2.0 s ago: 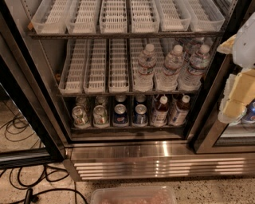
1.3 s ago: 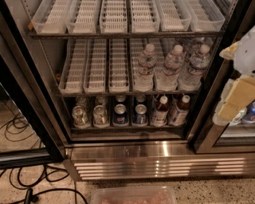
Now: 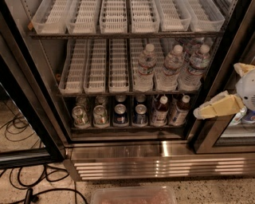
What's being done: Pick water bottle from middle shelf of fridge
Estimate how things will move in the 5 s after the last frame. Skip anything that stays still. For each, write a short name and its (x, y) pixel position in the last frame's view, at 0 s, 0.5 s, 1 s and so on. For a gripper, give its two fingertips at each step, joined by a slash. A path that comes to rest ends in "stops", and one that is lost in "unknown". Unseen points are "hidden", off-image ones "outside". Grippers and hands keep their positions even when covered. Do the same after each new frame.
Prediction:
robot gripper: (195, 114)/(235, 65) (188, 112)/(233, 69) (182, 111)/(231, 73) (175, 103)/(229, 69) (173, 101)/(228, 68) (174, 97)/(220, 72) (178, 92)/(211, 75) (178, 92)/(213, 75) (177, 93)/(214, 75) stops

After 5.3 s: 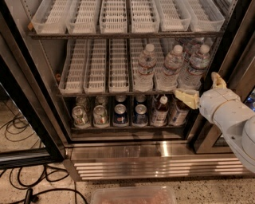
robot gripper: (175, 92)/(213, 73) (176, 89)/(212, 72) (178, 86)/(211, 71) (179, 82)/(210, 70) (180, 79)/(211, 69) (179, 77)/(209, 67) (178, 75)/(208, 66) (178, 73)/(207, 65) (177, 73)/(207, 65) (179, 73)/(206, 66) (180, 73)/(205, 66)

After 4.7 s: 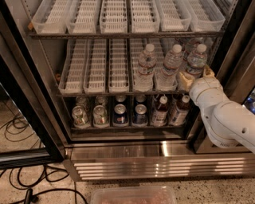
clear water bottle with white cap: (194, 67) (194, 67) (194, 68) (195, 70) (196, 72) (196, 71) (196, 70) (196, 67) (196, 67) (199, 68) (201, 68)
robot gripper: (180, 73)/(206, 66) (181, 73)/(205, 66) (182, 73)/(206, 67) (184, 74)/(207, 69) (185, 75)/(209, 70) (185, 74)/(209, 69) (185, 73)/(209, 67) (184, 69)/(209, 64) (185, 70)/(210, 64) (187, 71)/(211, 65) (189, 72)/(213, 67)

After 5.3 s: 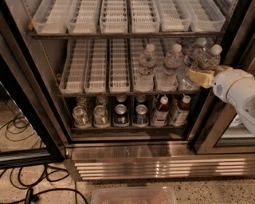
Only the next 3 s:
clear water bottle with white cap: (202, 69) (208, 70) (201, 75) (191, 82) (190, 84) (182, 93) (171, 105)
clear water bottle with white cap: (192, 60) (193, 64) (195, 66) stops
robot gripper: (190, 73)/(214, 68) (194, 75)/(219, 69) (188, 80)/(212, 73) (179, 88)/(203, 79) (178, 91)/(201, 82) (170, 100)/(194, 89) (161, 116)/(184, 99)

